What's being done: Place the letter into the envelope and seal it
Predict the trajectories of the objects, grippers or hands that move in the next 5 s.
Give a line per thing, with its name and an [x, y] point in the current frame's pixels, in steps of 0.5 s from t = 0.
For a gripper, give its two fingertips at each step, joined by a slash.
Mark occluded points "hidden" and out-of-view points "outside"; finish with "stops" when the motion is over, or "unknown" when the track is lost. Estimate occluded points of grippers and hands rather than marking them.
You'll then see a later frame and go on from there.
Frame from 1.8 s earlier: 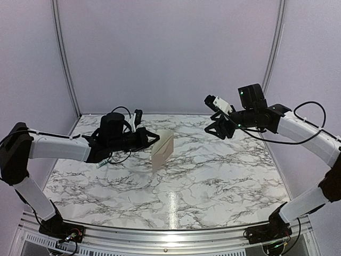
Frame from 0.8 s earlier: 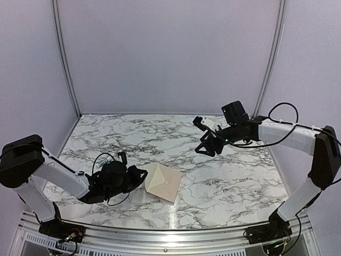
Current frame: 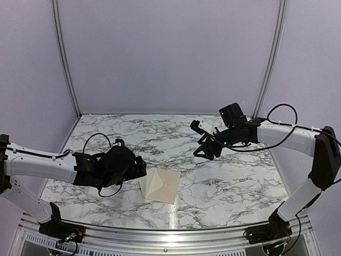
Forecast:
green and white glue stick: hidden [104, 162] [104, 162] [104, 162] [104, 162] [108, 165] [144, 166] [161, 176] [171, 180] stops
clear glue cap: hidden [110, 158] [110, 158] [110, 158] [110, 158] [114, 160] [150, 161] [167, 168] [177, 171] stops
robot's left gripper: [124, 170]/[145, 164] [84, 127]/[107, 124] [97, 143]/[109, 147] [97, 154]/[106, 161] [98, 161]/[104, 165] [104, 165]/[107, 167] [142, 166]/[144, 169] [163, 182]/[165, 185] [169, 183]/[171, 185] stops
robot's right gripper: [194, 154]/[199, 143] [193, 140]/[198, 128] [198, 146]/[204, 133] [198, 152]/[201, 140] [198, 152]/[201, 141] [199, 152]/[201, 141] [198, 148]/[200, 138] [193, 164]/[190, 156] [187, 174]/[182, 166] [182, 177]/[178, 172] [180, 174]/[178, 172]

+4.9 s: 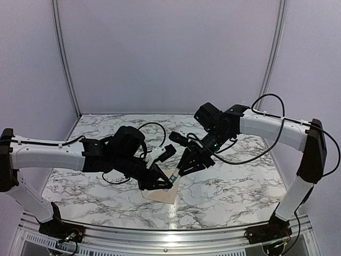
green and white glue stick: [172, 180] [172, 180] [172, 181] [173, 181] [177, 176] [170, 190] [166, 186] [166, 177] [166, 175] [167, 171] [169, 156]
clear glue cap: [177, 171] [177, 172] [178, 173] [178, 173] [182, 168] [190, 153] [210, 162] [215, 165] [215, 168] stops
robot's left gripper: [170, 184]/[171, 186] [170, 184]/[171, 187] [170, 185]/[171, 188] [171, 185]/[172, 188] [176, 180]/[177, 183] [168, 193]/[169, 196] [164, 188]/[165, 190] [165, 178]/[167, 181] [165, 175]/[167, 177] [166, 174]/[168, 176] [166, 170]/[168, 172]
robot's right gripper: [180, 174]/[178, 172] [180, 175]/[178, 172] [179, 175]/[177, 172] [178, 175]/[177, 174] [184, 168]/[183, 166] [191, 151]/[191, 150] [211, 161]/[212, 159] [216, 163]/[217, 161] [214, 168]/[217, 163] [215, 165]/[219, 158] [214, 166]/[219, 160]

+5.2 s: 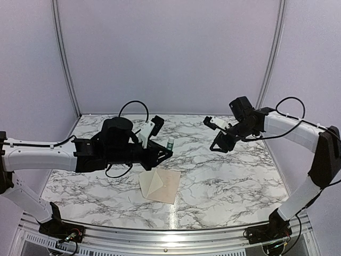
green and white glue stick: [169, 148] [172, 121] [172, 114] [174, 115] [174, 116] [174, 116] [174, 118] [175, 120] [172, 118] [170, 116] [174, 119]
robot's left gripper: [168, 151]/[171, 153] [172, 122]/[175, 122] [173, 116]/[176, 116] [175, 119]/[178, 119] [175, 119]/[180, 120] [173, 118]/[180, 119] [175, 117]/[178, 118] [175, 118]/[178, 119] [171, 116]/[174, 116] stops
robot's right gripper: [211, 149]/[215, 142] [188, 140]/[190, 131] [176, 132]/[178, 124] [173, 134]/[174, 128] [173, 131]/[173, 129] [173, 131]/[173, 129] [173, 133]/[173, 131] [175, 138]/[176, 132] [177, 134]/[181, 125] [170, 133]/[174, 124] [171, 130]/[172, 127]

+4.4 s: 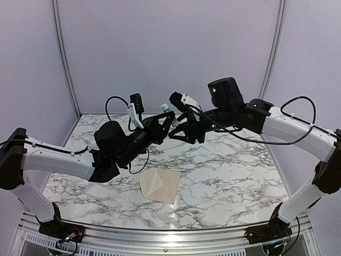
green and white glue stick: [170, 115] [174, 119] [177, 122] [173, 122] [163, 119] [162, 117] [161, 117] [161, 118] [161, 120] [161, 118] [159, 114]
robot's left gripper: [171, 115]/[173, 114] [170, 116]/[172, 116] [178, 118]/[180, 118] [171, 116]/[174, 116] [162, 118]/[165, 117] [161, 116]/[163, 114] [161, 116]/[163, 114] [162, 116]/[164, 115] [166, 119]/[168, 118] [163, 117]/[165, 116] [162, 114]/[164, 112]
robot's right gripper: [169, 135]/[173, 125] [172, 129]/[173, 127] [177, 138]/[176, 136] [175, 147]/[176, 137] [167, 133]/[173, 123] [164, 133]/[168, 124] [164, 129]/[165, 126] [162, 130]/[164, 127] [168, 135]/[167, 133] [175, 141]/[175, 133] [167, 128]/[174, 117]

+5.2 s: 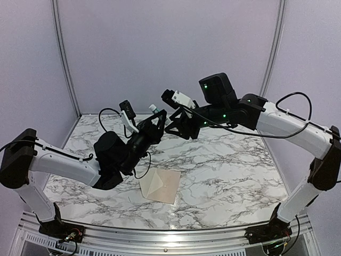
green and white glue stick: [160, 115] [161, 115] [161, 115] [163, 115] [163, 117] [154, 116] [153, 116] [153, 117] [153, 116] [155, 116] [160, 117]
robot's left gripper: [162, 113]/[164, 112] [162, 113]/[164, 112] [162, 113]/[164, 112] [164, 112]/[166, 111] [170, 114]/[171, 114] [156, 115]/[158, 114] [155, 115]/[157, 113] [157, 115]/[159, 114] [156, 117]/[159, 114] [155, 116]/[157, 115] [162, 117]/[163, 116]
robot's right gripper: [165, 130]/[170, 120] [163, 133]/[166, 125] [164, 129]/[165, 126] [166, 130]/[166, 128] [173, 133]/[170, 133] [165, 133]/[169, 125] [159, 131]/[163, 123] [158, 129]/[162, 123] [159, 128]/[160, 126] [159, 128]/[160, 126] [166, 130]/[166, 129]

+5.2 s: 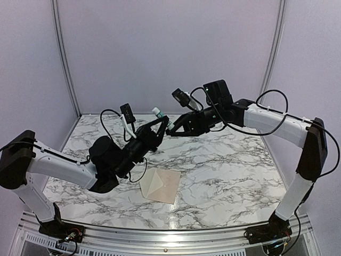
green and white glue stick: [164, 119] [157, 116] stops
robot's left gripper: [164, 118]/[166, 118] [157, 116]/[159, 115] [155, 116]/[157, 114] [155, 115]/[157, 114] [156, 117]/[158, 115] [156, 116]/[158, 115] [160, 118]/[162, 117] [158, 117]/[160, 116] [157, 117]/[159, 116] [158, 118]/[160, 117] [148, 126]/[155, 123]
robot's right gripper: [171, 133]/[168, 133] [168, 135]/[171, 126] [160, 129]/[165, 119] [160, 129]/[162, 124] [159, 128]/[161, 123] [159, 128]/[160, 125] [162, 133]/[162, 131] [168, 136]/[172, 126] [161, 133]/[166, 122] [160, 131]/[162, 126] [166, 129]/[167, 126]

